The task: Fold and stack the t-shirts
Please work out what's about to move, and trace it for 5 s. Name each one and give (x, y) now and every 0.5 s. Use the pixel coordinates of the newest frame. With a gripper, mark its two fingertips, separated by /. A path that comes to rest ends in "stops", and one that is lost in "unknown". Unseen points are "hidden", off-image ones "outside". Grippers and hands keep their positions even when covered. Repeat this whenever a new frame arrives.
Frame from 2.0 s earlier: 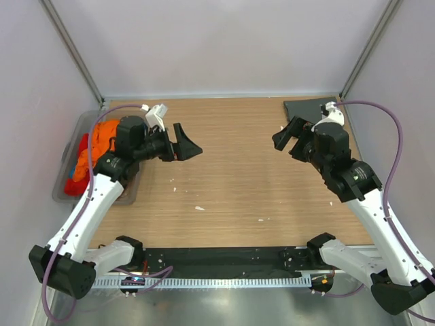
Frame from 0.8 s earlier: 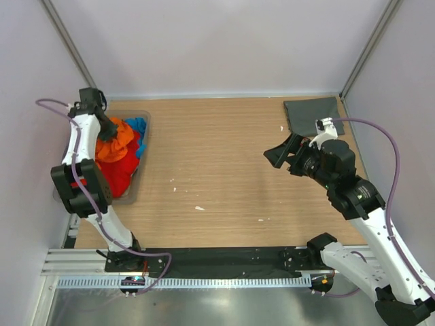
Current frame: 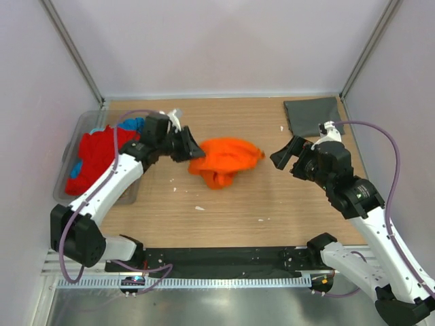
orange t-shirt: (226, 160) (233, 176) (233, 176) (233, 176) (233, 176) (233, 176) (233, 176) (236, 177) (244, 178) (244, 174) (235, 154)
robot's left gripper: (198, 155)/(204, 153) (191, 179)/(204, 175) (196, 187)/(202, 186) (201, 170)/(201, 170) (201, 162)/(201, 162) (155, 147)/(163, 141) (162, 153)/(171, 147) (175, 164)/(186, 159) (197, 178)/(210, 175) (209, 175)/(209, 175) (178, 119)/(178, 119)
robot's right gripper: (272, 156)/(293, 163) (268, 170)/(286, 176) (269, 169)/(281, 175) (257, 190)/(268, 195) (245, 194)/(257, 196) (204, 182)/(215, 174) (215, 179)/(215, 179) (250, 163)/(250, 163) (285, 177)/(285, 177) (287, 177)/(287, 177) (308, 138)/(308, 138)

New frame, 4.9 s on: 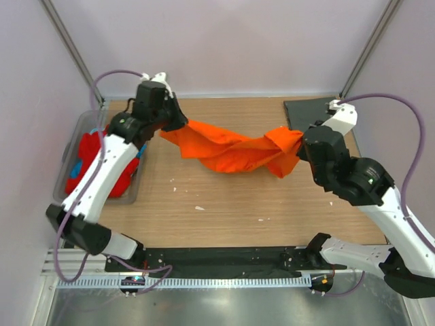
orange t-shirt: (235, 149) (239, 173) (239, 184) (239, 184) (239, 184) (239, 184) (240, 184) (242, 184) (239, 185) (235, 186) (234, 181)
robot's left gripper: (187, 121)/(187, 121) (180, 147)/(180, 147) (191, 156)/(192, 156) (180, 170)/(190, 169) (185, 195)/(195, 190) (189, 194)/(194, 185) (189, 197)/(193, 189) (177, 178)/(177, 178) (156, 184)/(156, 184) (152, 196)/(152, 196) (157, 191)/(157, 191)
robot's right gripper: (304, 138)/(304, 138) (306, 157)/(306, 157) (293, 176)/(293, 176) (291, 172)/(291, 172) (286, 173)/(286, 173) (286, 174)/(286, 174) (285, 174)/(285, 174) (292, 177)/(292, 177) (291, 179)/(297, 182) (275, 177)/(285, 180) (281, 174)/(281, 174)

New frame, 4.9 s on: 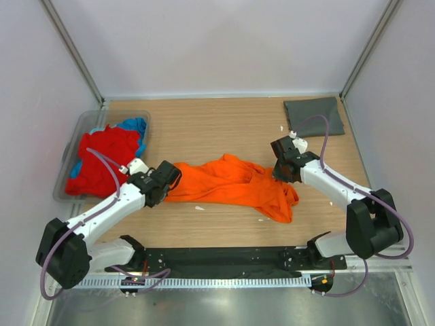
orange t-shirt: (235, 186) (228, 148) (223, 176) stops
robot's left gripper: (157, 194)/(157, 194) (148, 132)/(148, 132) (148, 197)/(148, 197) (150, 195)/(150, 195) stops
robot's right gripper: (279, 177)/(279, 177) (287, 113)/(287, 113) (288, 200)/(296, 204) (276, 179)/(283, 182) (277, 182)/(281, 183) (263, 173)/(269, 174) (250, 183)/(255, 183) (237, 175)/(239, 175) (252, 169)/(259, 168) (267, 174)/(273, 174) (271, 175)/(276, 175)

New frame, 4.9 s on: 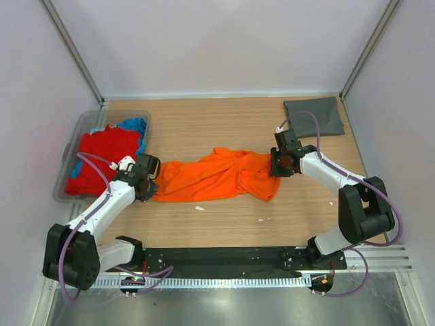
orange t-shirt: (221, 175) (221, 175) (221, 175) (221, 175) (221, 175) (221, 175) (221, 175) (225, 166) (238, 140) (243, 147) (222, 141)
robot's left gripper: (150, 194)/(150, 194) (149, 194)/(149, 194) (149, 194)/(149, 194) (149, 194)/(149, 194) (149, 193)/(149, 193) (149, 193)/(149, 193) (149, 193)/(149, 193) (149, 187)/(149, 187) (117, 103)/(117, 103) (102, 105)/(102, 105) (130, 81)/(130, 81)
robot's right gripper: (271, 175)/(276, 175) (272, 176)/(275, 176) (269, 177)/(275, 177) (270, 176)/(275, 177) (272, 176)/(276, 176) (272, 177)/(275, 178) (271, 177)/(274, 178) (275, 175)/(275, 175) (337, 84)/(337, 84) (374, 91)/(374, 91) (323, 59)/(323, 59)

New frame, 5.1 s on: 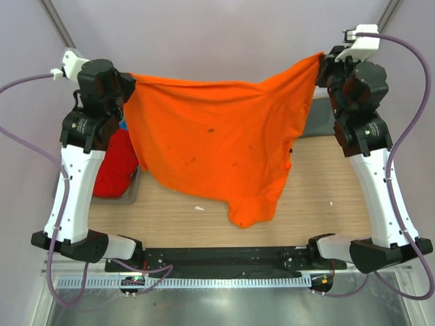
orange t-shirt: (219, 139) (235, 108) (245, 165) (232, 189) (218, 188) (218, 169) (219, 165) (219, 168) (219, 173) stops
robot's left gripper: (127, 74)/(127, 74) (94, 80)/(94, 80) (90, 99)/(90, 99) (151, 141)/(151, 141) (155, 129)/(155, 129) (161, 111)/(161, 111) (165, 107)/(165, 107) (164, 110)/(164, 110) (162, 124)/(162, 124) (158, 127)/(158, 127) (155, 130)/(155, 130)
robot's right gripper: (324, 54)/(324, 54) (382, 53)/(382, 53) outside (299, 125)/(299, 125) (276, 113)/(276, 113) (275, 93)/(275, 93) (283, 101)/(283, 101) (290, 114)/(290, 114) (295, 134)/(295, 134) (289, 155)/(289, 155) (286, 170)/(286, 170)

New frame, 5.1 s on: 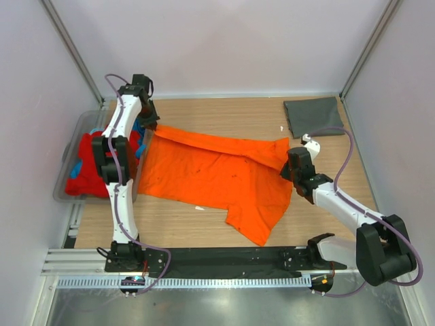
orange t-shirt: (219, 177) (219, 177) (219, 177) (221, 177) (230, 176) stops
robot's left gripper: (155, 129)/(155, 129) (152, 130)/(158, 128) (167, 139)/(173, 137) (169, 155)/(176, 153) (171, 154)/(178, 151) (175, 143)/(182, 140) (170, 146)/(176, 143) (172, 146)/(178, 143) (173, 147)/(178, 144) (173, 146)/(179, 143) (191, 151)/(197, 149)
robot's right gripper: (284, 169)/(284, 169) (273, 178)/(276, 180) (271, 181)/(274, 182) (283, 195)/(287, 197) (298, 184)/(301, 186) (283, 158)/(292, 160) (256, 148)/(267, 146) (254, 151)/(264, 147) (250, 155)/(260, 151) (242, 169)/(251, 165) (264, 156)/(273, 157)

